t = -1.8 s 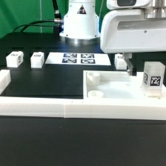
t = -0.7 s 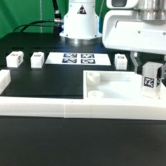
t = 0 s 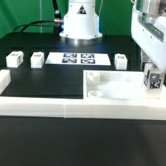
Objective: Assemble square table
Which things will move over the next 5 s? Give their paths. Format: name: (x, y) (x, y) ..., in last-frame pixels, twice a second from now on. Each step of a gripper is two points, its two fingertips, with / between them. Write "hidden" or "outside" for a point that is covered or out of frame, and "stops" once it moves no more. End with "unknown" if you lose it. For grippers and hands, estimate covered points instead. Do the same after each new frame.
gripper: (147, 73)/(152, 79) (146, 71)/(152, 80) (146, 70)/outside (133, 72)/(165, 78) (143, 75)/outside (148, 76)/(164, 78) (151, 75)/(162, 80) (156, 76)/(158, 81) (152, 77)/outside (145, 78)/outside (131, 80)/(165, 81)

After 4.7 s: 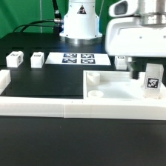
gripper: (137, 79)/outside (131, 80)/(165, 81) (132, 76)/outside (133, 76)/outside (141, 74)/outside (143, 76)/outside (148, 76)/(163, 78) (152, 76)/(160, 81) (156, 76)/(157, 82) (157, 77)/(156, 81) (156, 76)/(159, 84)

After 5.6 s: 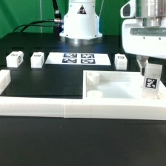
white table leg with tags: (152, 82) (152, 82) (149, 81) (144, 81) (142, 80) stops
white square tabletop: (121, 88) (121, 88) (119, 87) (116, 86) (115, 86) stops
gripper: (148, 76)/outside (134, 82)/outside (141, 82)/(158, 84) (136, 81)/(149, 84) (132, 81)/(149, 85) (128, 80)/(154, 86) (128, 80)/(154, 86) (134, 47)/outside (130, 50)/outside (130, 50)/(159, 48) (129, 50)/(159, 48)

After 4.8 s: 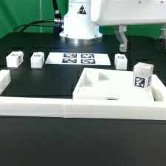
gripper: (129, 50)/(158, 48) (139, 42)/outside (139, 43)/outside (118, 46)/(144, 45) (116, 45)/(142, 46) (111, 49)/(134, 51) (111, 51)/(135, 51) (113, 51)/(136, 51) (112, 51)/(134, 51) (110, 53)/(132, 53) (109, 55)/(131, 55)

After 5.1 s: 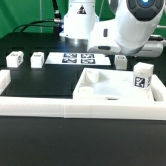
white table leg with tags: (121, 61) (121, 61) (119, 61) (116, 48) (113, 34) (114, 34) (101, 32) (94, 29) (80, 46) (79, 47) (81, 56)
gripper: (109, 56)/(131, 57) (109, 58)/(130, 60) (114, 58)/(123, 59) (114, 59)/(123, 59) (111, 37)/(122, 37) (108, 32)/(119, 32) (92, 30)/(105, 30) (86, 25)/(100, 25) (73, 39)/(88, 39) (72, 41)/(87, 42) (72, 45)/(87, 45)

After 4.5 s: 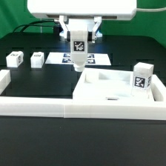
white table leg with tags: (79, 47) (81, 56) (83, 66) (86, 68) (89, 72) (89, 74) (87, 74) stops
gripper: (72, 41)/(87, 42) (72, 45)/(87, 45) (75, 60)/(90, 62) (79, 62)/(93, 63) (80, 67)/(94, 68) (82, 70)/(96, 71) (74, 70)/(100, 73) (71, 70)/(103, 74) (71, 69)/(102, 73) (69, 64)/(101, 66) (77, 67)/(108, 67)

